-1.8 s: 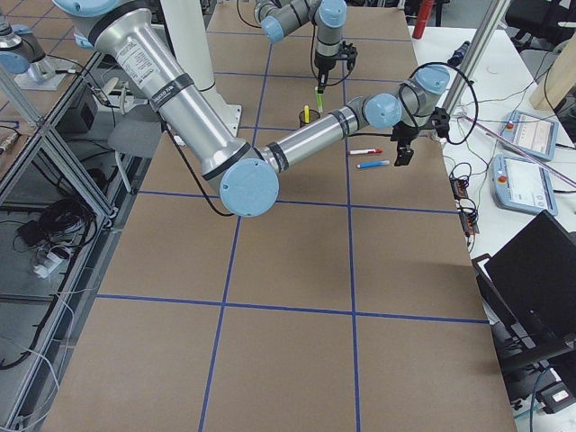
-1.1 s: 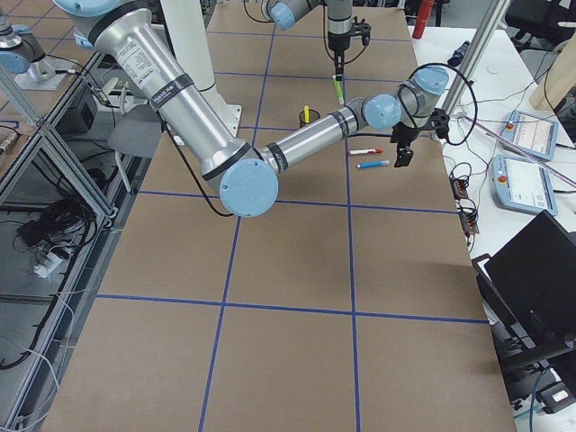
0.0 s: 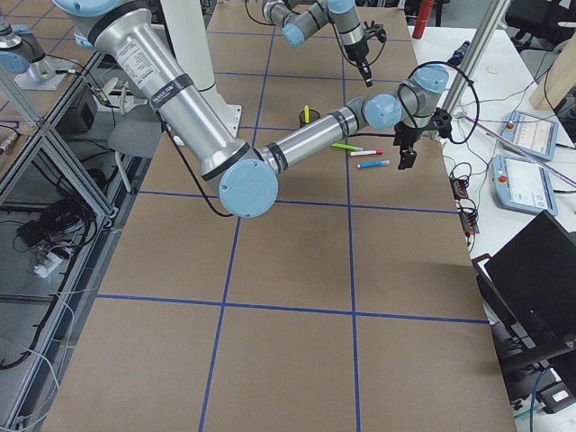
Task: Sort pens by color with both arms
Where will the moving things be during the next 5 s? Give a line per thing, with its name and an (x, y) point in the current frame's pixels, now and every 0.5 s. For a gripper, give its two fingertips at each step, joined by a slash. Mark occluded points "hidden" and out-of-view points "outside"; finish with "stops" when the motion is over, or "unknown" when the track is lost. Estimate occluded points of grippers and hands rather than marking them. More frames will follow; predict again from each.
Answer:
robot's left gripper: (371, 88)/(371, 88) (370, 88)/(371, 90) (354, 71)/(357, 85) (349, 49)/(347, 62) (351, 35)/(347, 47) (354, 26)/(348, 37) stops
robot's right gripper: (395, 146)/(400, 168) (395, 145)/(400, 167) (389, 133)/(392, 155) (370, 112)/(367, 132) (342, 93)/(336, 107) (325, 86)/(317, 97) (318, 96)/(311, 104) (311, 101)/(305, 106) (309, 105)/(303, 110) stops

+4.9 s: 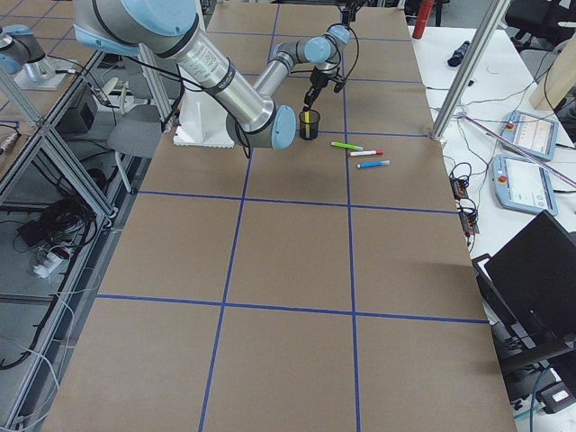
yellow highlighter pen: (307, 121) (309, 119) (312, 117) (321, 108) (335, 107) (351, 107) (359, 111) (357, 120) (354, 129) (353, 135) (353, 135)
robot's right gripper: (307, 108)/(304, 111) (306, 108)/(305, 110) (309, 105)/(307, 106) (315, 96)/(314, 97) (324, 83)/(323, 85) (340, 90)/(340, 92) (352, 106)/(352, 108) (349, 117)/(349, 119) (352, 111)/(352, 119) (366, 103)/(368, 116) (383, 119)/(388, 135)

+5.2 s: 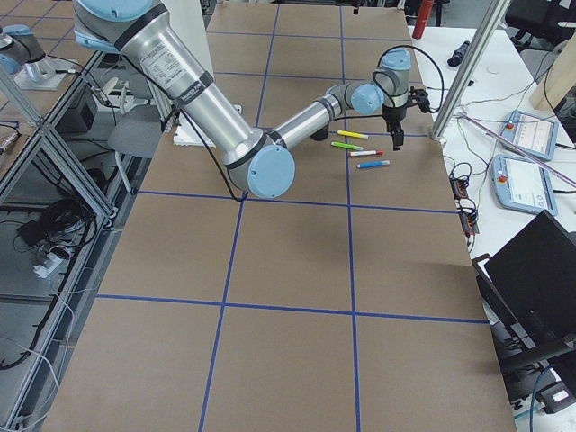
robot's left gripper: (360, 6)/(354, 16) outside outside outside outside outside stops
robot's right gripper: (389, 131)/(395, 148) (396, 178)/(408, 198) (383, 231)/(398, 256) (352, 265)/(364, 294) (338, 278)/(348, 309) (339, 278)/(345, 309) (337, 267)/(340, 299) stops

